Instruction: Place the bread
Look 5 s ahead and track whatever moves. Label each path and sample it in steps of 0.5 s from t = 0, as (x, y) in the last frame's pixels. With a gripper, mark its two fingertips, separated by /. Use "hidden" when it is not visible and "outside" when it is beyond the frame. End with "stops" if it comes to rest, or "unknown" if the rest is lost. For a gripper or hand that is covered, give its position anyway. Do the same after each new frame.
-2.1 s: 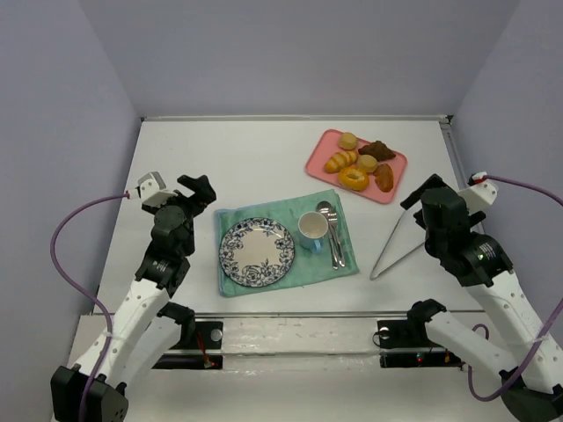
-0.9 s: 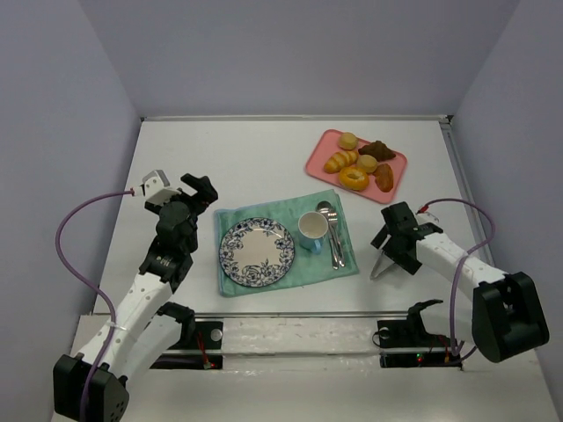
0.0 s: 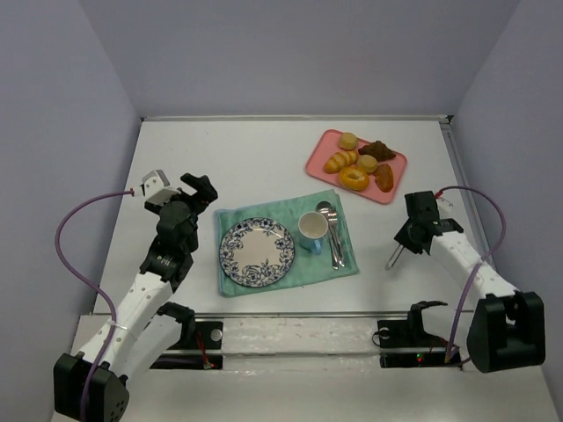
metal tongs: (411, 231) (398, 200) (393, 193) (394, 187) (393, 183) (379, 180) (302, 214) (289, 246) (297, 226) (327, 186) (380, 186)
flat oval brown bread: (384, 178) (384, 178) (384, 178) (384, 177) (386, 167) (366, 155) (261, 196) (246, 241) (247, 248) stops
robot's right gripper: (402, 240)/(407, 244) (394, 208)/(399, 209) (388, 197)/(401, 200) (390, 195)/(404, 197) (388, 196)/(395, 197) (393, 171)/(401, 173) (300, 226)/(305, 220) (287, 257)/(293, 247) (288, 251)/(294, 242) (338, 177)/(349, 176) (373, 192)/(385, 196)

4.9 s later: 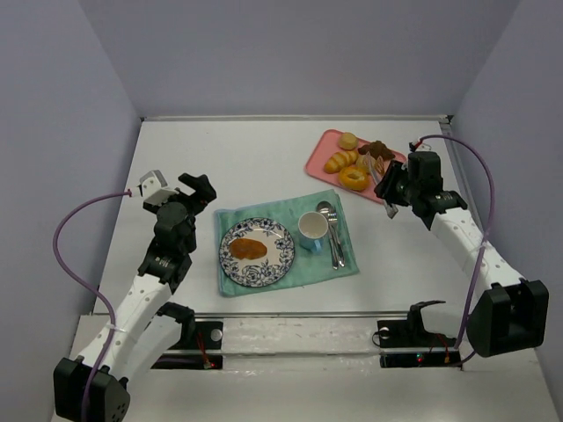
metal tongs: (381, 186) (376, 189) (371, 193) (376, 187) (352, 189) (304, 239) (295, 248) (296, 220) (337, 182) (408, 200) (416, 217)
golden bagel: (354, 178) (354, 178) (350, 177) (351, 169) (313, 169) (257, 243) (255, 260) stops
robot's right gripper: (374, 188)/(385, 191) (370, 194)/(384, 200) (365, 198)/(376, 204) (370, 192)/(378, 196) (347, 198)/(353, 196) (301, 249)/(304, 242) (300, 260)/(304, 250) (297, 239)/(303, 229) (338, 177)/(350, 176) (403, 202)/(415, 208) (404, 219)/(419, 229)

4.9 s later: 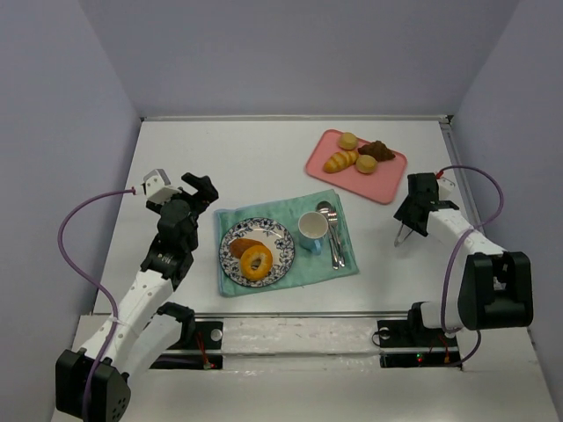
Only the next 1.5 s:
metal tongs: (416, 215) (413, 227) (410, 239) (410, 239)
robot's right gripper: (405, 218)/(420, 227) (399, 233)/(419, 248) (407, 211)/(430, 231) (425, 188)/(447, 212)

